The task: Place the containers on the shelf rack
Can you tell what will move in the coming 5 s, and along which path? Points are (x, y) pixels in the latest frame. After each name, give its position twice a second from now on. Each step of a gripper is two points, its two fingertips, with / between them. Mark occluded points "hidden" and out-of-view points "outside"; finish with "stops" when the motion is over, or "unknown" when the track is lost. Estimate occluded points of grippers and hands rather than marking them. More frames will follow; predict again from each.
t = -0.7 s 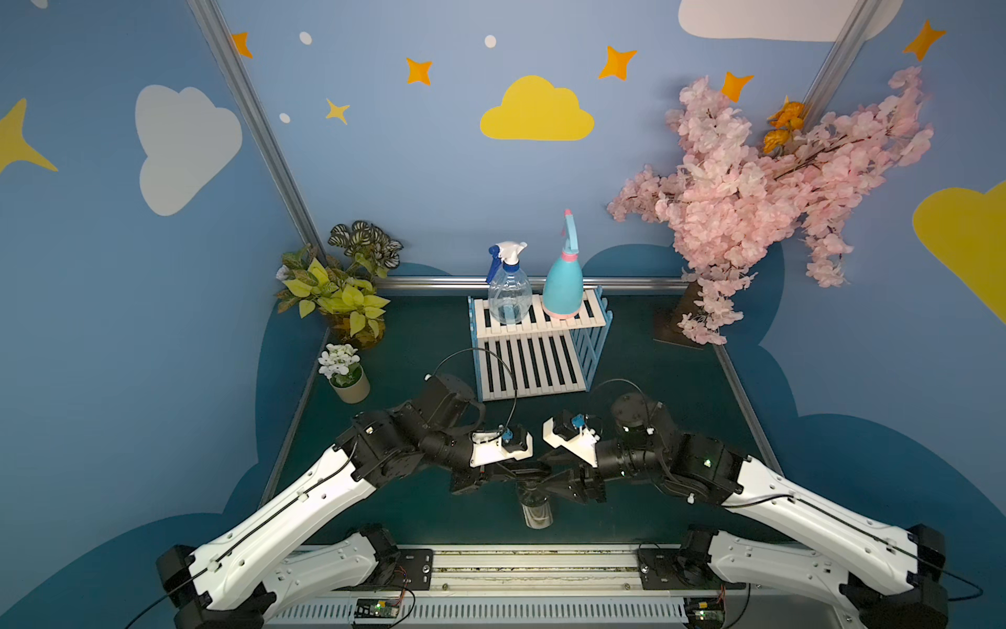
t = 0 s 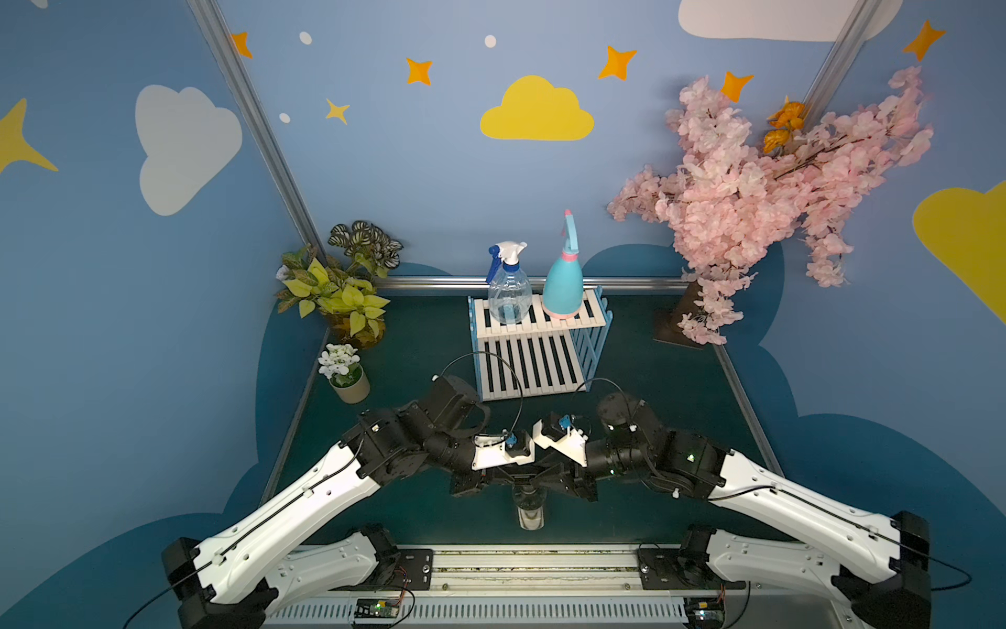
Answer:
smoky gray spray bottle: (530, 502) (537, 461) (543, 420) (550, 379) (552, 372) (554, 364) (554, 360) stops
left gripper: (541, 470)/(538, 480) (522, 457)/(515, 469) (503, 443)/(491, 458) (484, 429)/(468, 447) (484, 430)/(468, 447) (484, 431)/(468, 448) (485, 432)/(469, 449) stops
right gripper: (525, 486)/(530, 469) (531, 450)/(541, 436) (537, 414)/(552, 403) (542, 377)/(563, 370) (544, 370)/(564, 363) (546, 363)/(565, 356) (546, 358)/(565, 352) (544, 357)/(563, 351) stops

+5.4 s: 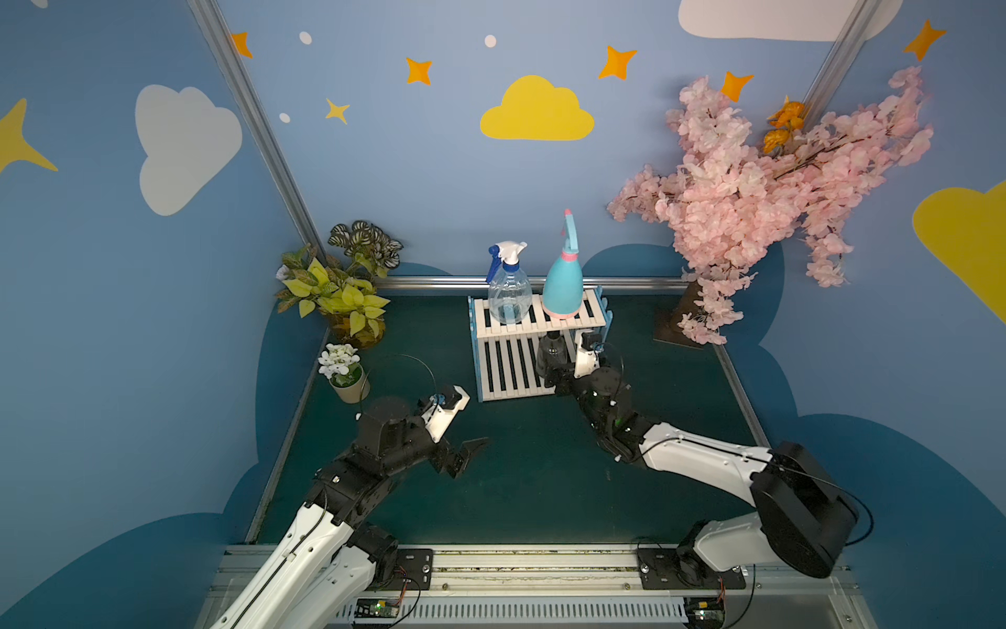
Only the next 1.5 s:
left gripper: (489, 439)/(473, 456) (475, 426)/(462, 448) (439, 403)/(442, 421) (437, 403)/(439, 420)
right gripper: (545, 365)/(569, 354) (597, 414)/(602, 390) (662, 414)/(671, 393) (662, 409)/(669, 392)

